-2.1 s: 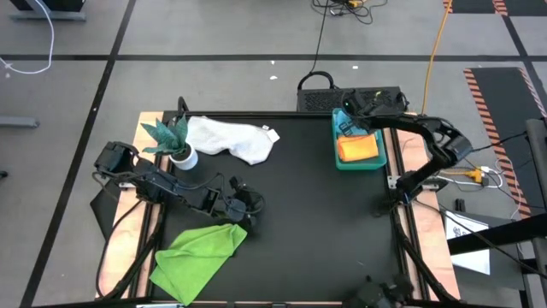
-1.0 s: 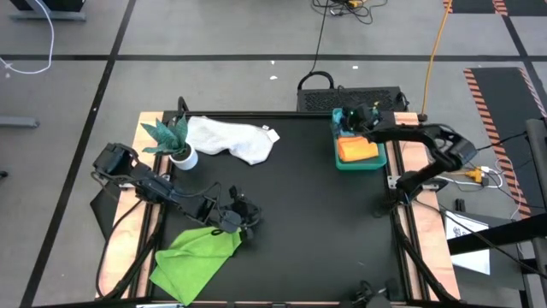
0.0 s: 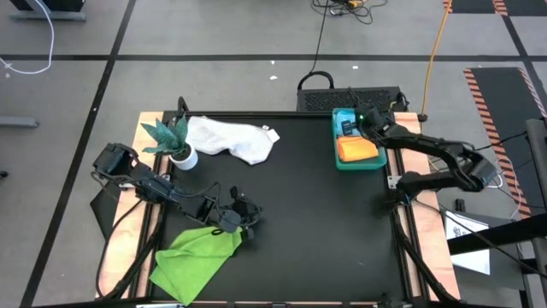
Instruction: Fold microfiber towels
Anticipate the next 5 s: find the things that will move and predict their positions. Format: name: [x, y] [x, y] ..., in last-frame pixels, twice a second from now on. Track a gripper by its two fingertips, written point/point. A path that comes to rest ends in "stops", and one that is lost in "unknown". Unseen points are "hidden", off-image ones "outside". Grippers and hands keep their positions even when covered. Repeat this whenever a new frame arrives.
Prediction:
left gripper: [262, 209]/[261, 216] [263, 210]/[262, 216] [264, 211]/[263, 215] [264, 212]/[264, 215] [265, 212]/[264, 215] [265, 212]/[264, 215] [256, 225]/[255, 230] [245, 238]/[245, 246] [249, 205]/[249, 215] [256, 170]/[257, 180] [264, 165]/[265, 172]
right gripper: [342, 123]/[344, 134] [339, 125]/[341, 135] [336, 126]/[337, 136] [335, 126]/[336, 136] [334, 124]/[336, 135] [340, 124]/[341, 134] [328, 159]/[331, 170] [315, 197]/[321, 207] [311, 210]/[317, 219] [310, 211]/[316, 220] [306, 214]/[312, 224]

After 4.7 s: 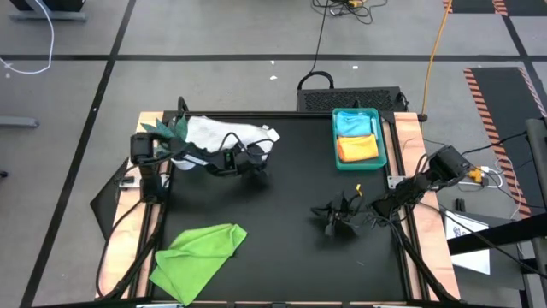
white microfiber towel: [232, 139] [241, 148] [257, 179] [265, 200] stops
left gripper: [259, 159]/[261, 168] [269, 171]/[269, 176] [270, 206]/[269, 209] [271, 228]/[268, 236] [273, 231]/[270, 242] [274, 231]/[272, 243] [275, 231]/[274, 243] [277, 229]/[276, 241] [277, 230]/[276, 241] [287, 229]/[285, 241] [301, 230]/[299, 241]
right gripper: [309, 210]/[315, 219] [303, 218]/[309, 228] [303, 227]/[309, 236] [299, 238]/[303, 247] [294, 241]/[298, 250] [293, 237]/[299, 246] [293, 232]/[299, 242] [291, 229]/[292, 237] [285, 225]/[287, 228] [296, 226]/[297, 228] [303, 234]/[304, 237]

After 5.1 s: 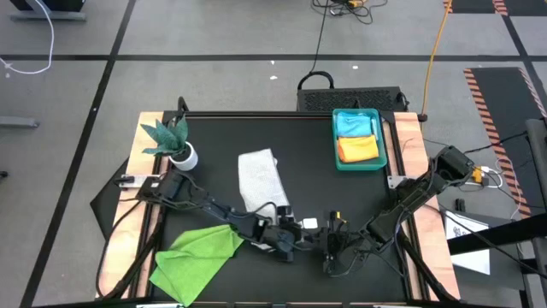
white microfiber towel: [266, 202] [266, 202] [266, 210] [268, 220] [268, 223] [268, 226] [282, 275] [284, 238] [291, 211] [296, 203] [289, 194]
left gripper: [304, 230]/[302, 241] [304, 233]/[303, 237] [275, 250]/[273, 253] [246, 271]/[245, 275] [241, 271]/[240, 275] [236, 271]/[235, 275] [221, 268]/[221, 272] [238, 203]/[240, 207] [251, 181]/[252, 185] [259, 172]/[259, 177] [246, 164]/[247, 170]
right gripper: [304, 236]/[305, 240] [305, 237]/[306, 240] [303, 237]/[307, 242] [294, 214]/[297, 221] [298, 216]/[301, 222] [302, 219]/[304, 222] [337, 263]/[338, 266] [334, 203]/[334, 206] [327, 175]/[326, 179] [324, 168]/[325, 173] [325, 203]/[324, 209]

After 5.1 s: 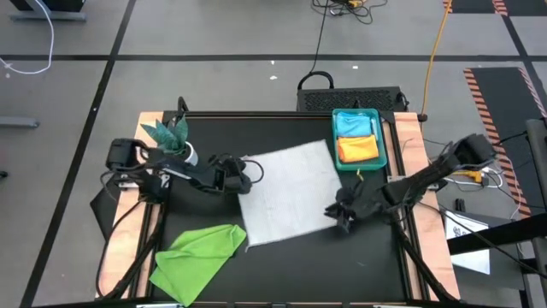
white microfiber towel: [288, 192] [289, 201] [279, 198] [269, 195] [271, 183] [273, 181] [274, 181] [274, 181] [275, 181] [279, 182] [284, 184]
left gripper: [244, 163]/[245, 169] [248, 177]/[249, 182] [240, 196]/[242, 202] [231, 216]/[235, 222] [241, 212]/[244, 218] [239, 213]/[242, 218] [233, 216]/[238, 220] [227, 219]/[233, 221] [226, 221]/[229, 225] [232, 226]/[233, 229] [238, 224]/[239, 228]
right gripper: [326, 208]/[324, 214] [325, 228]/[322, 232] [317, 205]/[319, 210] [309, 179]/[315, 185] [299, 155]/[309, 162] [304, 169]/[311, 178] [312, 206]/[315, 219] [314, 222]/[317, 233] [313, 226]/[317, 233] [323, 229]/[324, 232] [327, 221]/[327, 225]

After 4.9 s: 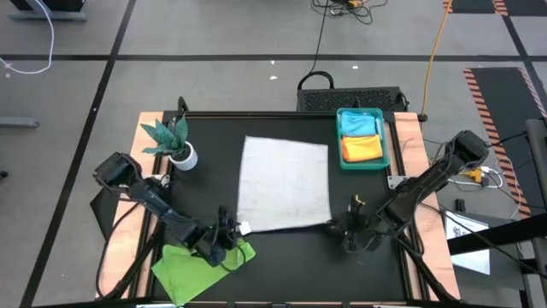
white microfiber towel: [284, 184] [284, 185] [285, 202] [287, 218] [288, 210] [288, 209] [288, 208] [288, 208] [286, 207] stops
left gripper: [238, 224]/[239, 228] [238, 226]/[239, 229] [240, 224]/[241, 228] [243, 214]/[244, 218] [247, 182]/[248, 186] [247, 182]/[248, 186] [247, 180]/[248, 188] [249, 178]/[249, 188] [244, 180]/[245, 189] [243, 189]/[244, 197] [243, 201]/[244, 210]
right gripper: [327, 222]/[327, 225] [327, 221]/[328, 224] [329, 225]/[330, 228] [331, 222]/[332, 225] [332, 191]/[333, 195] [330, 189]/[331, 193] [327, 187]/[330, 194] [323, 186]/[328, 194] [322, 188]/[326, 197] [307, 217]/[312, 221] [306, 226]/[311, 230]

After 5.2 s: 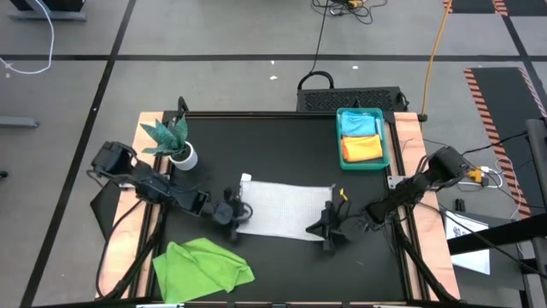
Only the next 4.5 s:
left gripper: [244, 205]/[244, 215] [245, 224]/[244, 235] [245, 229]/[244, 240] [246, 234]/[244, 246] [238, 233]/[238, 244] [236, 231]/[236, 239] [238, 224]/[238, 230] [244, 213]/[243, 218] [246, 208]/[245, 212] [247, 203]/[246, 208]
right gripper: [305, 229]/[310, 233] [307, 224]/[311, 227] [306, 221]/[311, 224] [306, 217]/[310, 221] [306, 217]/[310, 221] [306, 216]/[310, 220] [307, 212]/[311, 216] [317, 228]/[319, 231] [317, 222]/[319, 226] [314, 211]/[317, 216]

